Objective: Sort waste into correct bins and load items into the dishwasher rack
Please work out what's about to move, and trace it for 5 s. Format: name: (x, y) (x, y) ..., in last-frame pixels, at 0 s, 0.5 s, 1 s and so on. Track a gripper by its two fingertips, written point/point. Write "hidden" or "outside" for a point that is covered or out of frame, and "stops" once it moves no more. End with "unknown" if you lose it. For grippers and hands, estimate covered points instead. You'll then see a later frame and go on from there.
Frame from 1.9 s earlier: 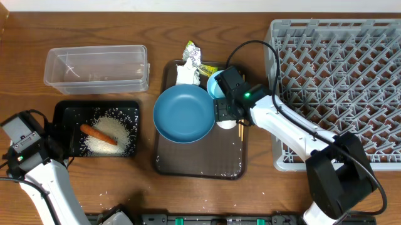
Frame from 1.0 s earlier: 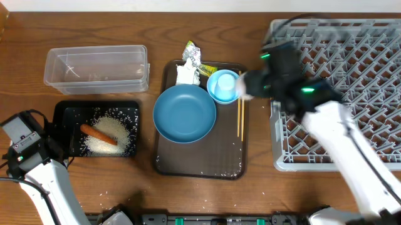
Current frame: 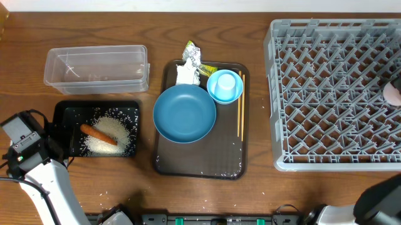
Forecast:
pink cup: (394, 93) (389, 97) (383, 101) stops
light blue cup: (226, 84) (226, 84) (226, 84) (226, 84) (226, 84) (226, 84) (226, 84) (226, 84) (226, 84) (234, 64) (243, 43)
robot's right gripper: outside (392, 76)/outside (390, 72)/(391, 72) (379, 87)/(379, 87) (384, 94)/(384, 94) outside (301, 38)/(325, 51) (215, 67)/(245, 64) (215, 80)/(242, 79) (220, 85)/(235, 84) (252, 34)/(270, 35)

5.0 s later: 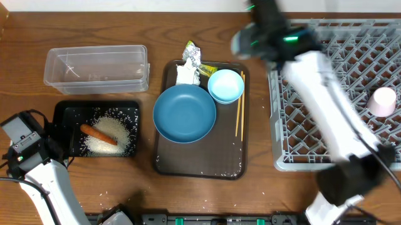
light blue cup: (243, 43) (361, 43) (363, 71) (353, 78) (351, 79) (351, 79) (351, 79) (351, 79) hidden (351, 79) (351, 79)
small light blue bowl: (225, 87) (225, 87) (225, 87) (225, 87) (225, 87) (225, 87) (225, 87) (227, 85) (277, 41) (309, 34) (312, 35)
robot's right gripper: (252, 34)/(270, 35) (364, 35)/(381, 45) (361, 57)/(383, 70) (348, 51)/(378, 68) (263, 36)/(291, 41) (201, 73)/(217, 72) (204, 83)/(217, 84) (210, 84)/(212, 84) (262, 23)/(262, 23) (311, 23)/(311, 23) (312, 24)/(312, 24)

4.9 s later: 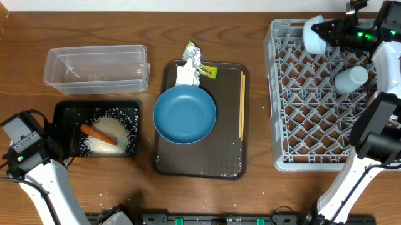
small light blue bowl: (315, 35) (303, 33) (314, 38) (315, 50) (311, 63) stops
large blue plate: (184, 114) (184, 114) (184, 114) (184, 114) (184, 114) (184, 114) (184, 114) (184, 114) (185, 113) (195, 110) (238, 101)
robot's right gripper: (312, 27)/(312, 27) (308, 23)/(308, 23) (322, 28)/(322, 28) (341, 39)/(341, 42) (363, 22)/(375, 41) (234, 46)/(262, 45) (162, 122)/(181, 109) (157, 146)/(169, 132) (168, 141)/(168, 140) (166, 122)/(166, 122) (265, 61)/(265, 61)

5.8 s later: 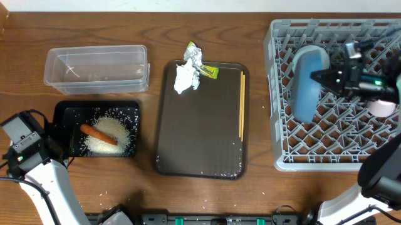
large blue plate: (307, 86) (321, 91) (325, 92) (325, 92) (325, 92) (333, 94) (340, 104) stops
robot's right gripper: (314, 76)/(314, 76) (333, 80)/(332, 84) (354, 78)/(360, 94) (361, 74)/(374, 82) (337, 71)/(337, 71) (337, 78)/(337, 78) (351, 80)/(352, 80) (349, 82)/(363, 89) (250, 69)/(281, 69) (215, 90)/(244, 90) (220, 96)/(238, 96)

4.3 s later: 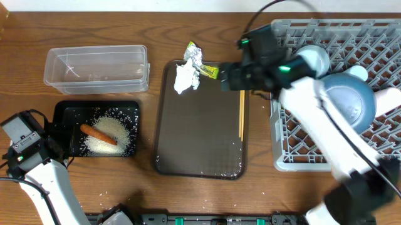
wooden chopstick: (241, 104) (241, 104) (241, 104) (241, 104) (241, 104) (240, 104) (238, 104) (236, 99) (257, 73) (281, 65) (287, 81)
robot's right gripper: (217, 80)/(247, 80) (220, 96)/(242, 97) (223, 97)/(241, 97) (223, 95)/(241, 96) (224, 96)/(242, 97) (223, 96)/(242, 97) (223, 98)/(241, 99) (233, 98)/(233, 98) (246, 82)/(246, 82) (293, 49)/(293, 49) (275, 65)/(299, 64)

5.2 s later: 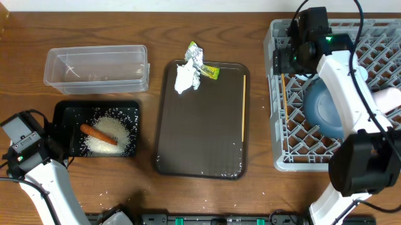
wooden chopstick: (243, 108) (243, 108) (243, 108) (242, 109) (239, 111) (236, 114) (265, 56) (275, 64) (281, 68) (281, 67) hidden
robot's right gripper: (274, 65)/(299, 65) (238, 71)/(262, 69) (228, 94)/(248, 95) (225, 98)/(244, 99) (226, 101)/(242, 102) (236, 106)/(236, 106) (270, 45)/(270, 45) (284, 61)/(285, 61) (269, 69)/(299, 68) (235, 56)/(265, 52) (218, 70)/(247, 64)

